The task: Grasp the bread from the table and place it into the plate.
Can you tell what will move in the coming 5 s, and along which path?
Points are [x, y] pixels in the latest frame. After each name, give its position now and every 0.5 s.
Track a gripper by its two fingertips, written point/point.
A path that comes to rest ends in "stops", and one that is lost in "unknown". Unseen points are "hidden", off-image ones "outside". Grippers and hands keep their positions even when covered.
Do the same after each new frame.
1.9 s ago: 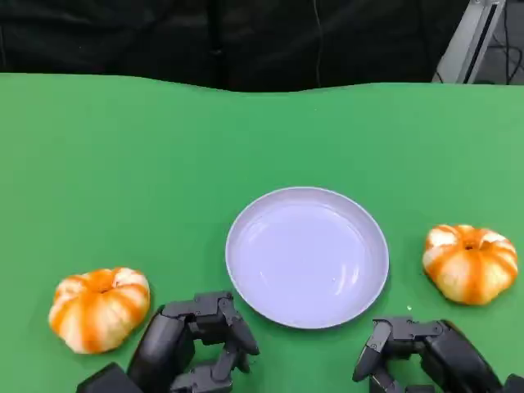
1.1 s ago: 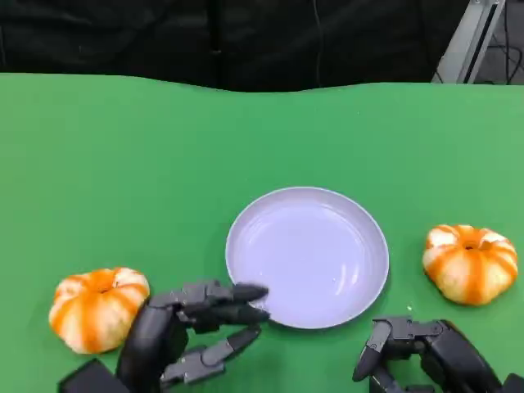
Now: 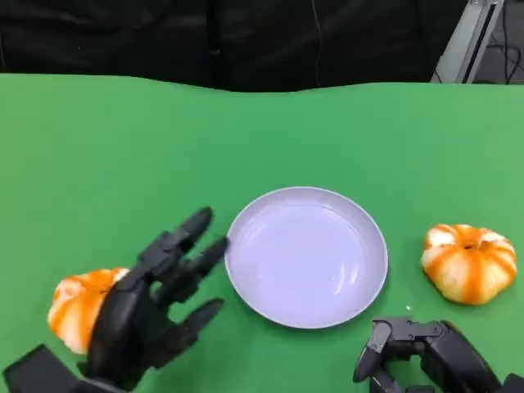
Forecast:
orange-striped bread bun: [99, 309] [99, 309] [99, 309] [100, 309] [98, 305] [96, 302] [97, 302] [97, 301] [116, 291] [148, 273] [184, 254]
left gripper: [223, 301]/[210, 210] [198, 301]/[179, 203] [173, 300]/[147, 196] [151, 321]/[125, 224] [124, 334]/[112, 254] [113, 334]/[111, 269] [117, 331]/[115, 273] [120, 327]/[119, 276] [140, 320]/[139, 269] [171, 310]/[169, 256] [207, 297]/[205, 241]

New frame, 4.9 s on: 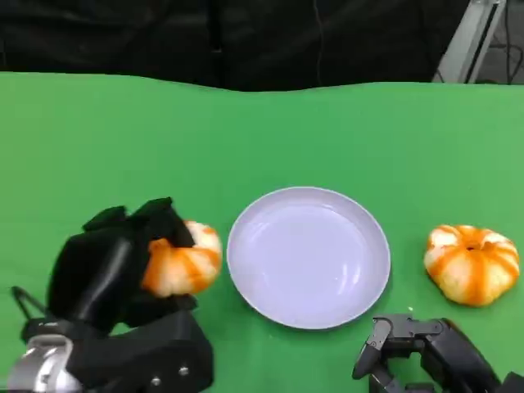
orange-striped bread bun: [173, 259] [223, 240] [257, 235] [280, 243] [301, 252] [305, 263] [300, 278] [296, 284] stops
left gripper: [196, 302]/[193, 245] [241, 281]/[245, 229] [267, 273]/[278, 223] [286, 278]/[301, 231] [304, 284]/[325, 237] [308, 286]/[335, 231] [319, 262]/[337, 203] [306, 230]/[319, 172] [265, 222]/[277, 158] [236, 249]/[245, 180] [221, 288]/[226, 217]
right gripper: [368, 359]/[355, 377] [367, 358]/[351, 377] [364, 358]/[349, 377] [364, 358]/[348, 376] [363, 358]/[348, 376] [362, 359]/[346, 377] stops

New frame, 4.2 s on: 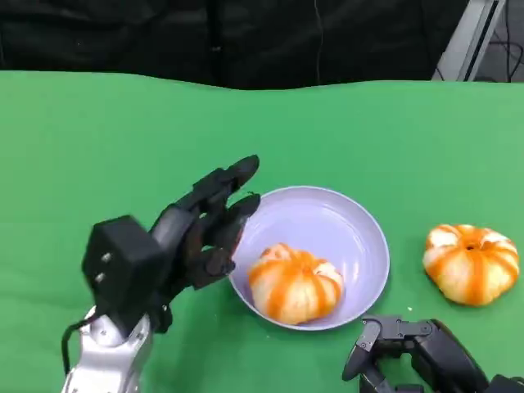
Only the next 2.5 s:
left gripper: [246, 225]/[257, 157] [230, 264]/[238, 195] [214, 304]/[218, 232] [228, 323]/[218, 247] [244, 331]/[252, 286] [243, 338]/[268, 336]

